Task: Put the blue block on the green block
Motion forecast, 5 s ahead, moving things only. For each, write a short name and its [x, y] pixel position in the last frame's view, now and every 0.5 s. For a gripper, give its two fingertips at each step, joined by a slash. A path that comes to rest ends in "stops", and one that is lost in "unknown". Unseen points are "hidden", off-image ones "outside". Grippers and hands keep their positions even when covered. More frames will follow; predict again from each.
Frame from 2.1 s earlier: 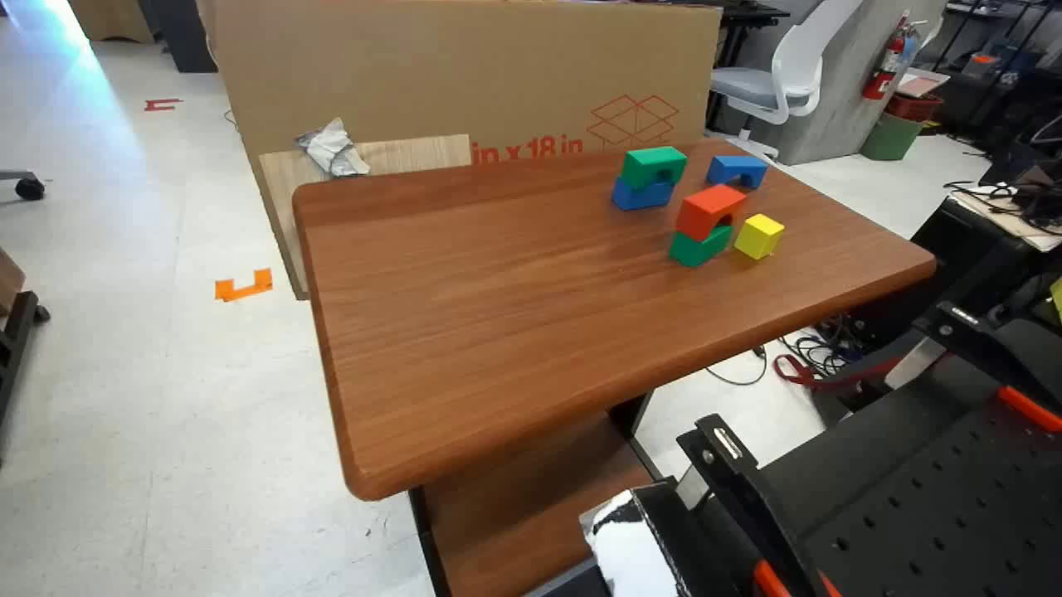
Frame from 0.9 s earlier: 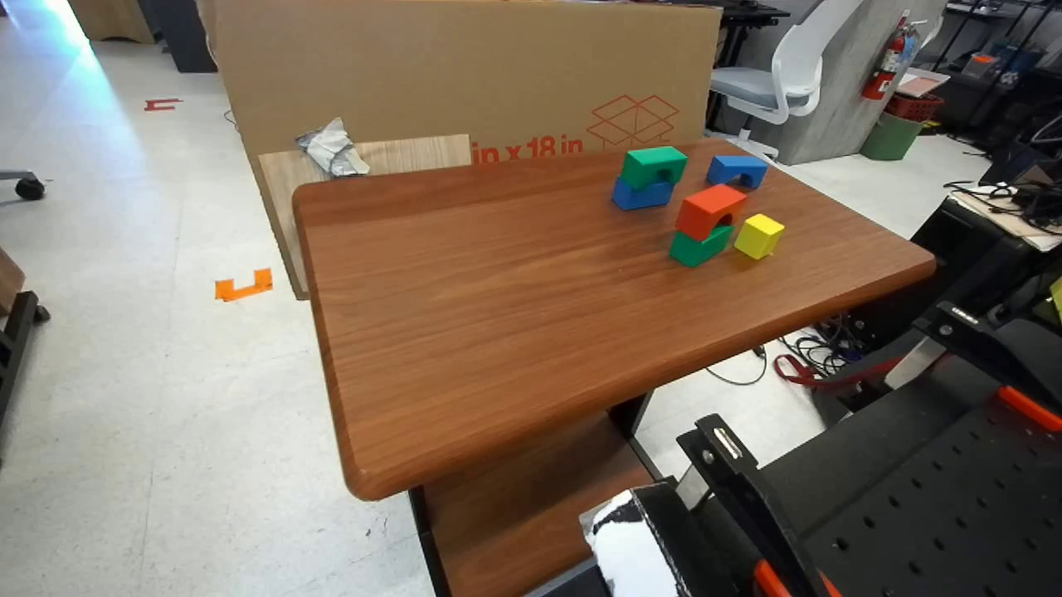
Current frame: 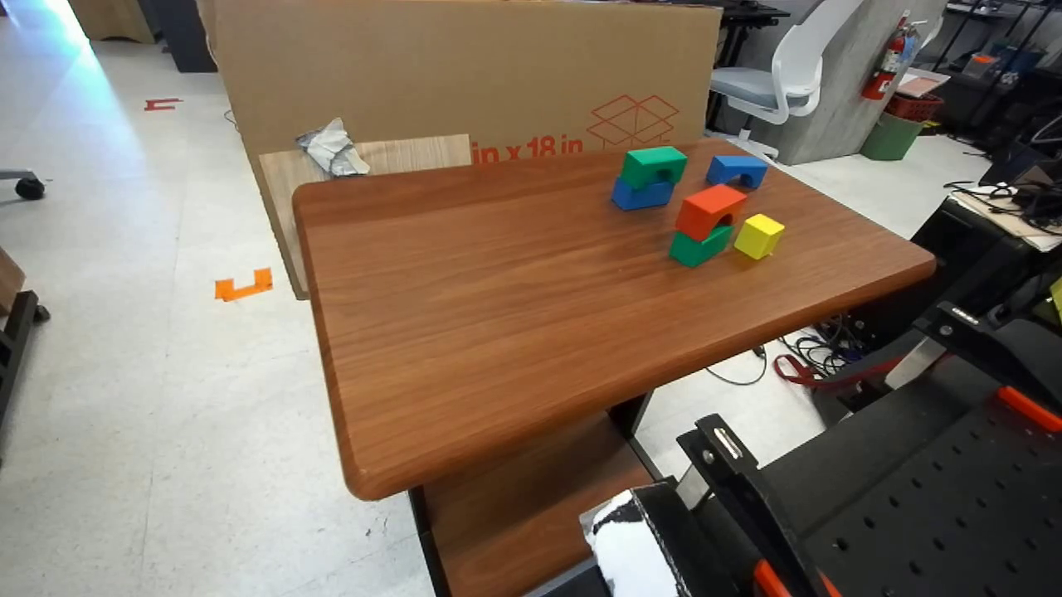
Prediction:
gripper: outside outside outside outside [882, 5]/outside [855, 76]/[768, 67] [837, 128]/[759, 124] [807, 146]/[734, 143] [784, 156]/[714, 157] [775, 162]/[707, 166] [760, 170]/[712, 175]

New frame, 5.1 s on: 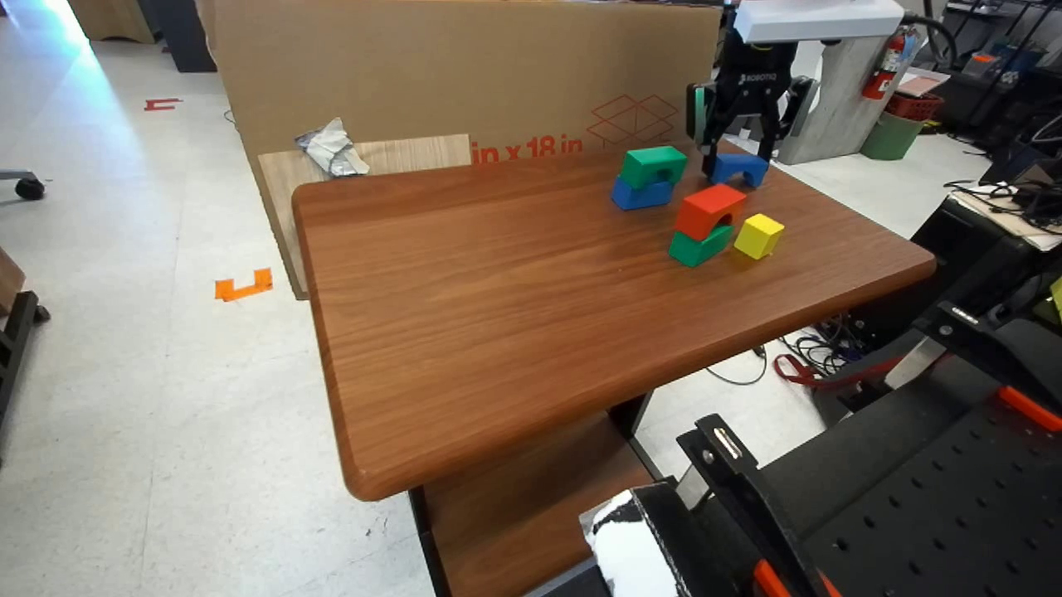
blue arch block: [740, 169] [727, 148] [705, 86] [655, 87] [643, 100] [648, 111] [653, 113] [658, 117] [665, 123] [671, 128] [672, 131]
gripper: [759, 170]/[711, 175] [751, 155]/[702, 158] [727, 93]/[676, 93] [668, 90]/[616, 92] [661, 105]/[609, 110] [667, 112]/[614, 121] [672, 112]/[619, 123] [679, 114]/[627, 125] [687, 127]/[636, 139] stops

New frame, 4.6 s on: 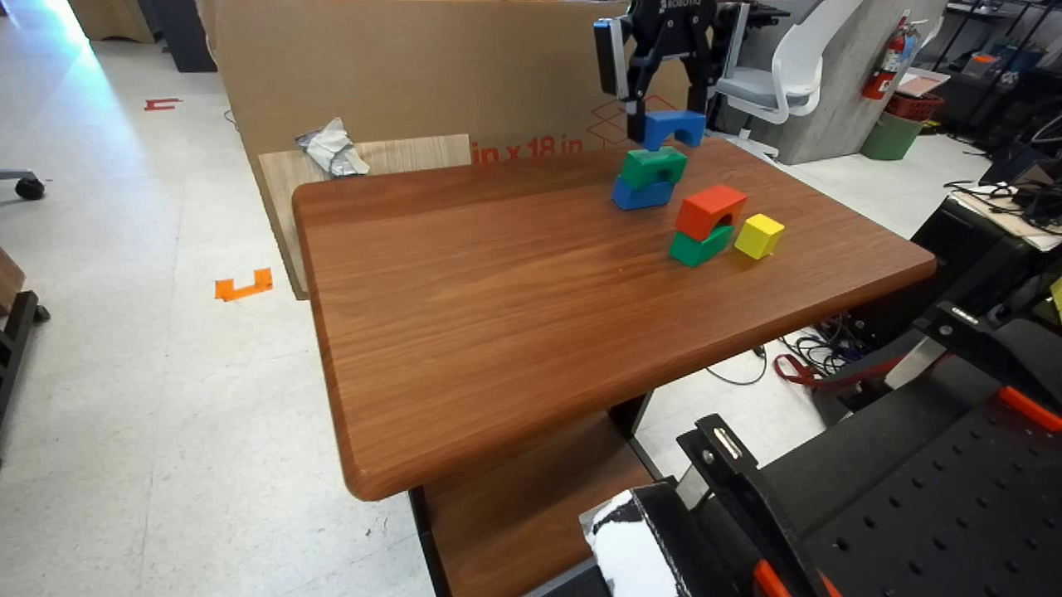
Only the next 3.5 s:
gripper: [692, 128]/[640, 140] [693, 129]/[641, 142] [692, 131]/[640, 144] [686, 133]/[634, 146] [680, 134]/[628, 148] [689, 126]/[618, 144] [691, 111]/[619, 127] [716, 38]/[637, 43]

